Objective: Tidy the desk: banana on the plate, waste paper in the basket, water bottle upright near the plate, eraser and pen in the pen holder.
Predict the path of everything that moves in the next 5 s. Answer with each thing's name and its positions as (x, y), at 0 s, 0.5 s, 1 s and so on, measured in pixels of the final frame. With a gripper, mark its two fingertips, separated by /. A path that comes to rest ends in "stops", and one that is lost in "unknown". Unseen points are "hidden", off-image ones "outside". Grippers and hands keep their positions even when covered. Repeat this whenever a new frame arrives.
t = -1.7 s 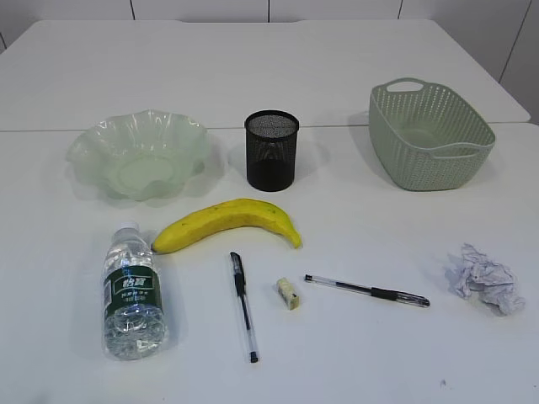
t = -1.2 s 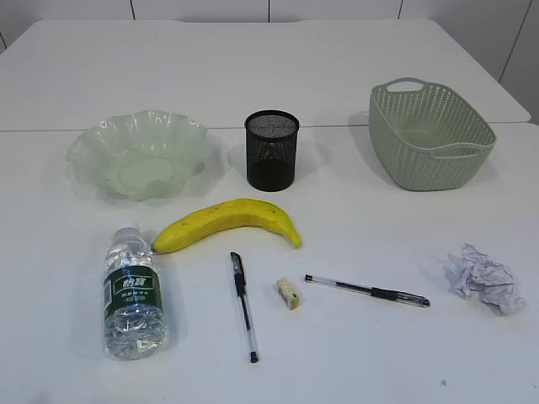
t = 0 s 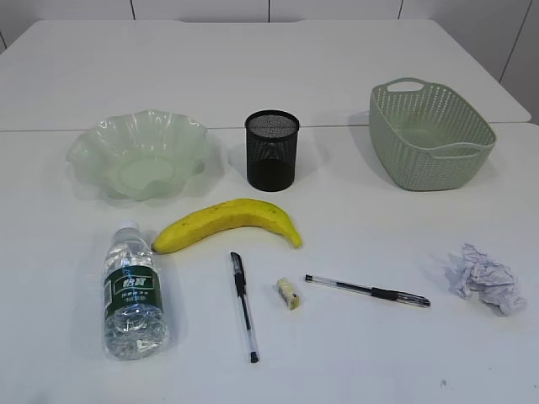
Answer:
robot's left gripper: outside outside outside outside outside outside outside outside/(60, 17) outside outside outside

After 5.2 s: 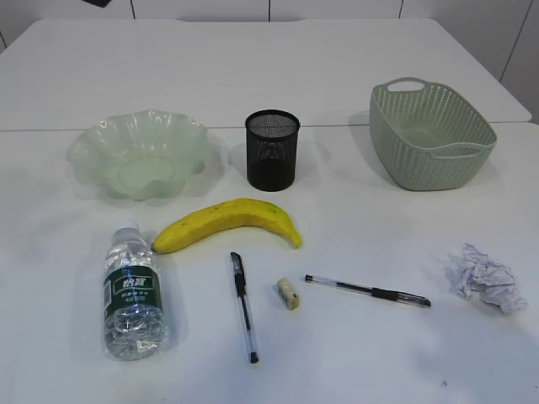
robot's left gripper: outside (127, 9)/(154, 49) (144, 17)/(166, 57) (126, 34)/(150, 61) (160, 93)/(175, 114) (203, 99)/(215, 116) (216, 150)/(224, 166) (213, 168)/(219, 185) (221, 167)/(228, 183) (223, 183)/(230, 199) (231, 207)/(237, 224)

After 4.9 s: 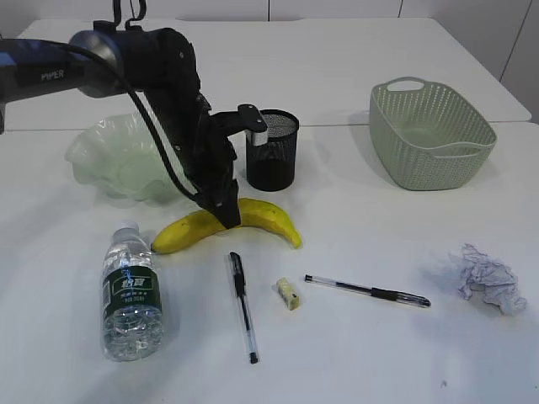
yellow banana: (227, 221) (226, 221) (226, 221) (223, 221) (215, 211) (216, 173) (215, 128) (190, 93) (155, 59) (148, 68) (138, 78)
robot's left gripper: (230, 204)/(237, 221) (228, 204)/(234, 222) (227, 211)/(234, 229) (228, 215)/(232, 226) (220, 208)/(224, 218) (221, 169)/(225, 180) (217, 121)/(222, 133) (188, 83)/(194, 98) (149, 53)/(161, 64) (139, 73)/(155, 77) (118, 75)/(134, 79)

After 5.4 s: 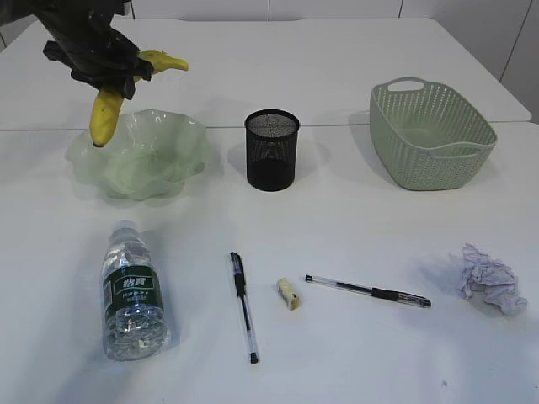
yellow banana: (126, 86) (124, 106) (123, 112) (122, 118) (124, 125) (125, 131) (125, 133) (126, 135) (129, 139) (133, 144) (144, 153)
robot's left gripper: (112, 89)/(128, 92) (111, 110)/(128, 113) (110, 122)/(127, 124) (110, 122)/(127, 124) (114, 133)/(130, 136) (109, 134)/(125, 136) (113, 140)/(129, 141) (113, 140)/(129, 141) (113, 140)/(130, 141) (114, 140)/(133, 141) (113, 140)/(136, 141)

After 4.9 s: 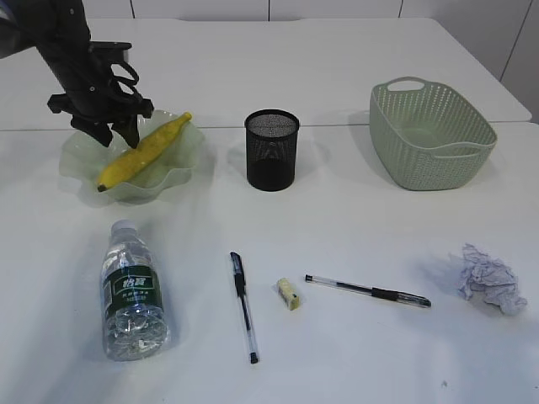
robot's left gripper: (114, 140)/(136, 141) (109, 143)/(131, 144) (71, 101)/(96, 101) (58, 76)/(84, 75) (36, 28)/(63, 26) (24, 2)/(50, 0) outside outside outside outside outside
robot's right gripper: outside outside outside outside outside (503, 249)/outside (466, 234)/(506, 224) (470, 257)/(507, 242) (468, 277)/(504, 262) (469, 281)/(501, 269) (483, 284)/(492, 280)

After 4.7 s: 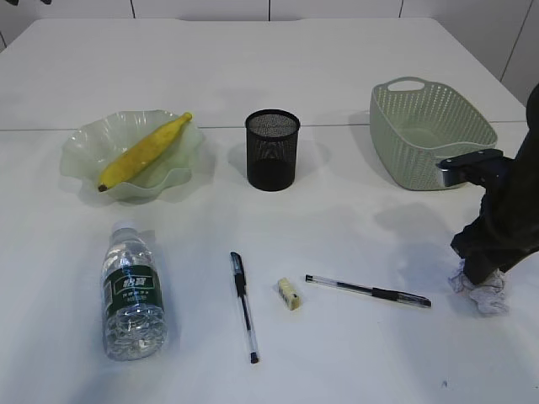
crumpled paper ball: (481, 284) (482, 288) (483, 277) (469, 207) (454, 137) (446, 87) (440, 82) (430, 98) (423, 115) (426, 117) (433, 117)
robot's right gripper: (475, 280)/(496, 271) (487, 285)/(490, 284) (489, 277)/(492, 276) (462, 204)/(465, 203) (454, 130)/(457, 130) (450, 81)/(454, 80) (443, 80)/(447, 79) (434, 90)/(438, 89) (425, 106)/(428, 105) (433, 111)/(437, 110) (440, 110)/(445, 110)

